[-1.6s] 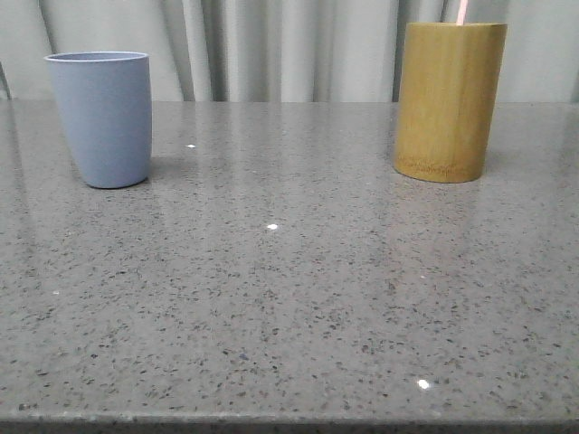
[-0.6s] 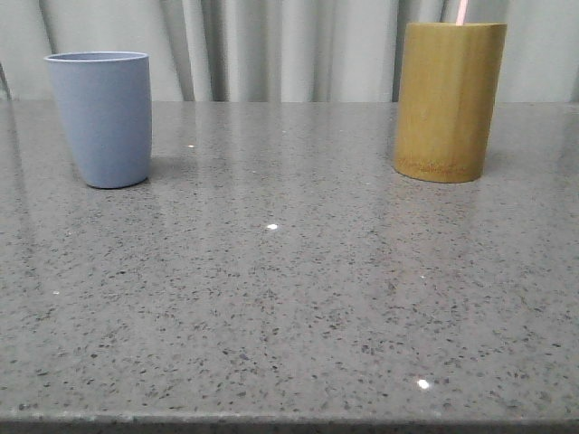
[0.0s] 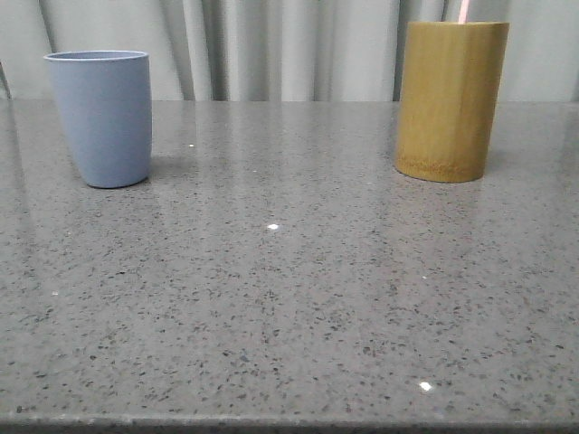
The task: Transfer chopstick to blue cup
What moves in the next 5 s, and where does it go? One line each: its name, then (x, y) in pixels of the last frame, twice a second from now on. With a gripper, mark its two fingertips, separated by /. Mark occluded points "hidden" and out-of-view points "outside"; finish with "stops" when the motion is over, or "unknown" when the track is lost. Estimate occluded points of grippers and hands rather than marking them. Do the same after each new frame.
blue cup: (103, 118) (103, 118) (103, 118) (103, 118) (103, 118) (103, 118) (103, 118) (119, 103) (189, 85) (275, 105) (279, 108)
black gripper: outside outside outside outside outside (18, 36)/(74, 30) (39, 79)/(85, 74) (63, 71)/(78, 66) (135, 58)/(148, 53) (224, 80)/(238, 75) outside

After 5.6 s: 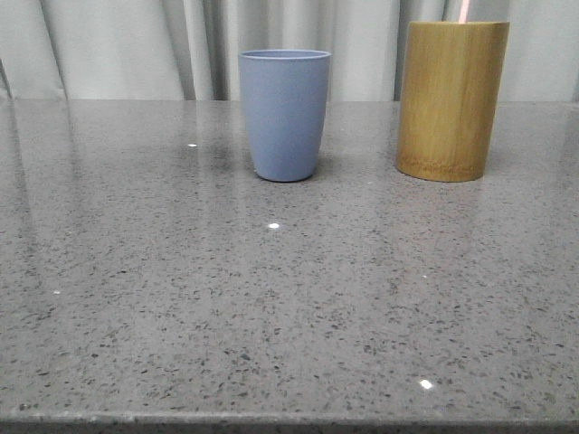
pink chopstick: (462, 13) (462, 13) (462, 13) (462, 13) (466, 12) (471, 11) (476, 11) hidden (294, 11) (284, 21) (276, 28)

